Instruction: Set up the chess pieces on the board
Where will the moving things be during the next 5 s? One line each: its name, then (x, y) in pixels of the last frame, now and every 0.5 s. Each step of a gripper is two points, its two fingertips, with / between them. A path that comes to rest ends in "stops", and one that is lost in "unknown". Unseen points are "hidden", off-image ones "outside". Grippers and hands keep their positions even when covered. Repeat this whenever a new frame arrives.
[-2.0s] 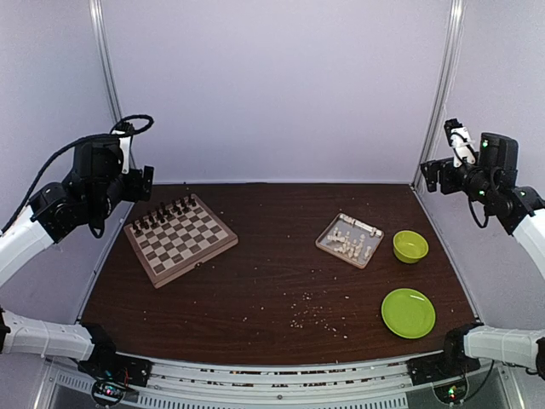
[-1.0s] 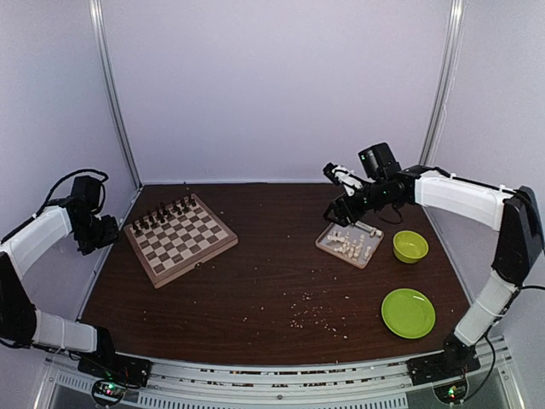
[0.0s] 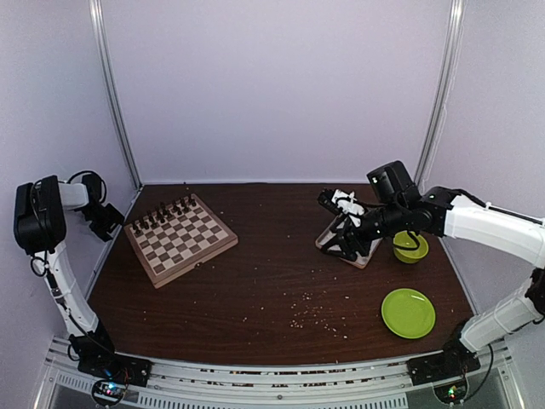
wooden chessboard with black pieces: (179, 239) (180, 239) (181, 239) (201, 239) (224, 241) (231, 242) (232, 242) (238, 251) (247, 263) (253, 278) (252, 286)
robot's left gripper: (111, 238)/(121, 225) (118, 234)/(128, 223) (128, 229)/(137, 219) (146, 226)/(155, 217) (169, 225)/(178, 217) (175, 226)/(184, 218) (176, 225)/(185, 217) (183, 229)/(192, 222) (192, 236)/(201, 229) (199, 244)/(208, 238) (202, 248)/(211, 242)
robot's right gripper: (321, 251)/(330, 231) (319, 257)/(328, 237) (319, 257)/(327, 237) (318, 258)/(326, 238) (290, 242)/(301, 228) (272, 241)/(290, 235) (270, 247)/(288, 244) (280, 261)/(295, 259) (294, 279)/(306, 276) (302, 296)/(311, 290) (305, 314)/(312, 307)

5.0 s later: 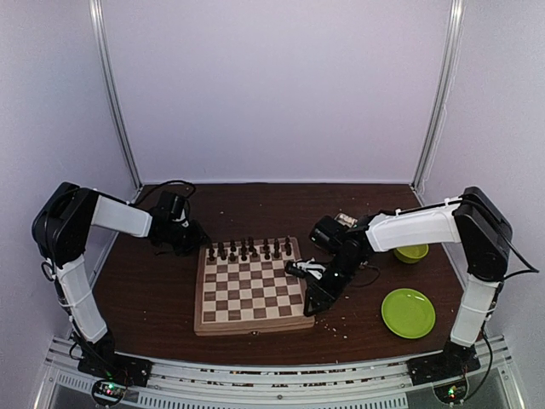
metal tray of white pieces: (349, 240) (349, 240) (349, 240) (349, 240) (349, 240) (349, 240) (348, 247) (347, 257) (351, 279) (353, 288) (353, 288)
tall white chess piece: hidden hidden hidden (360, 242) (360, 242) (360, 242) (360, 249) (359, 258) hidden (367, 287) (367, 287)
white chess knight: (348, 220) (348, 220) hidden hidden hidden hidden hidden hidden hidden (337, 265) (337, 265)
white chess rook: hidden hidden hidden (367, 251) (367, 251) (367, 251) (368, 257) (370, 265) (376, 286) (379, 294) (379, 294)
robot's left gripper: (202, 248)/(211, 242) (205, 250)/(214, 244) (195, 246)/(208, 239) (173, 145)/(190, 141) (173, 163)/(190, 163) (168, 156)/(184, 155) (170, 160)/(186, 158) (170, 161)/(186, 158) (171, 162)/(187, 160) (177, 168)/(192, 166) (181, 170)/(196, 168)
robot's right gripper: (305, 315)/(312, 307) (305, 325)/(311, 316) (315, 314)/(321, 301) (343, 232)/(351, 222) (329, 231)/(334, 225) (329, 241)/(334, 234) (326, 253)/(329, 248) (331, 277)/(332, 275) (339, 314)/(340, 311) (336, 258)/(339, 252) (358, 269)/(362, 263)

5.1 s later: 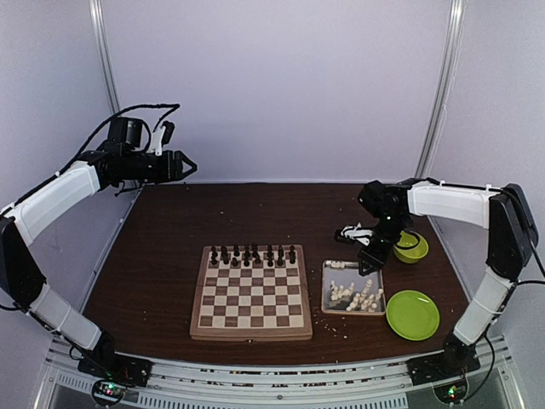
tall white chess piece: (367, 287) (367, 287) (367, 287) (365, 283) (354, 266) (316, 265) (270, 298) (255, 314) (247, 314) (243, 317) (243, 317)
robot's right gripper: (362, 274)/(365, 268) (367, 283)/(370, 278) (366, 285)/(368, 282) (366, 276)/(368, 274) (363, 266)/(364, 265) (319, 256)/(320, 252) (264, 304)/(263, 299) (258, 311)/(258, 307) (247, 312)/(247, 307) (245, 316)/(244, 312) (244, 320)/(244, 312)

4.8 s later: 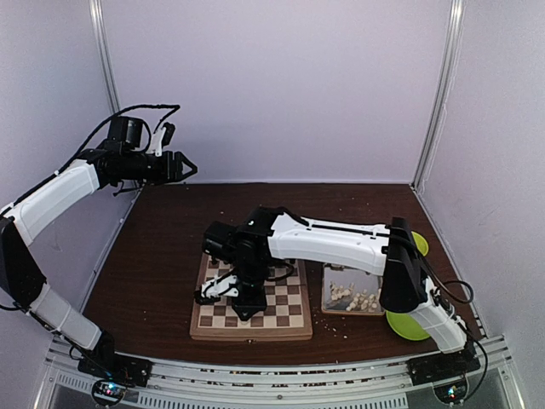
white chess knight: (337, 265) (337, 265) (337, 265) (337, 265) (337, 265) (337, 265) (337, 265) (337, 265) (337, 267) (338, 240) (341, 241)
robot's left gripper: (182, 173)/(196, 170) (182, 173)/(196, 170) (183, 174)/(197, 170) (221, 180)/(234, 186) (263, 199)/(272, 217) (261, 198)/(270, 216) (262, 198)/(271, 217) (262, 198)/(271, 217) (262, 198)/(271, 217) (264, 203)/(272, 219) (311, 220)/(320, 224)
robot's right gripper: (244, 319)/(244, 314) (245, 323)/(244, 308) (309, 252)/(312, 237) (363, 250)/(368, 242) (376, 266)/(381, 257) (354, 268)/(357, 261) (343, 268)/(345, 263) (340, 272)/(342, 264) (338, 269)/(339, 265) (341, 249)/(343, 245) (347, 253)/(348, 248)

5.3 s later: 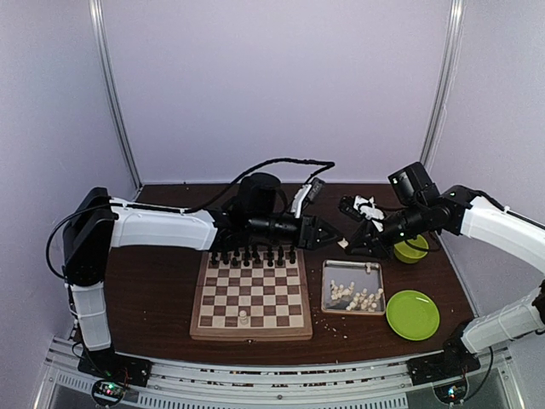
white chess knight: (343, 243) (344, 242) (344, 243) (309, 239) (240, 263) (220, 300) (220, 315) hidden hidden (216, 318) (216, 318)
robot's left gripper: (334, 235)/(342, 237) (340, 237)/(346, 239) (343, 242)/(345, 242) (306, 233)/(308, 234) (224, 266)/(226, 268) (215, 299)/(216, 300) (219, 312)/(220, 314) (216, 316)/(218, 318) (212, 312)/(219, 320) (222, 222)/(233, 232) (248, 183)/(259, 194)
robot's right gripper: (346, 251)/(347, 247) (346, 251)/(347, 246) (346, 249)/(348, 245) (355, 248)/(361, 227) (354, 250)/(360, 229) (353, 252)/(359, 232) (353, 253)/(359, 232) (352, 254)/(359, 233) (352, 254)/(359, 234) (354, 250)/(361, 231) (376, 260)/(383, 247)

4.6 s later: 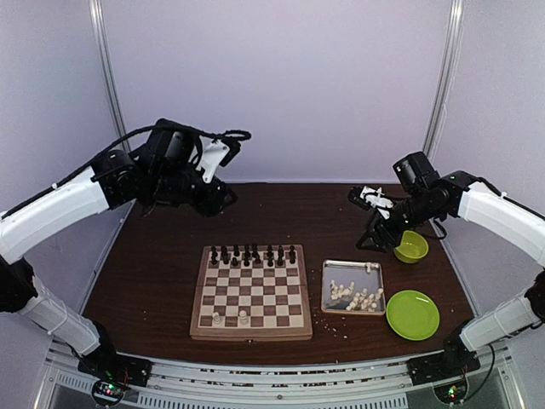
white chess rook: (379, 294) (379, 294) (379, 294) (379, 294) (377, 294) (372, 273) (323, 286) (296, 306) (291, 316) (291, 319) hidden
robot's left gripper: (224, 189)/(236, 199) (250, 197)/(260, 208) (245, 186)/(255, 197) (243, 186)/(254, 197) (242, 185)/(253, 197) (242, 185)/(253, 197) (230, 181)/(242, 190) (207, 167)/(221, 174) stops
robot's right gripper: (358, 246)/(366, 228) (382, 272)/(387, 259) (384, 296)/(387, 283) (377, 296)/(379, 288) (378, 292)/(379, 288) (374, 272)/(376, 268) (329, 267)/(329, 263) (297, 311)/(296, 307) (296, 316)/(295, 312) stops

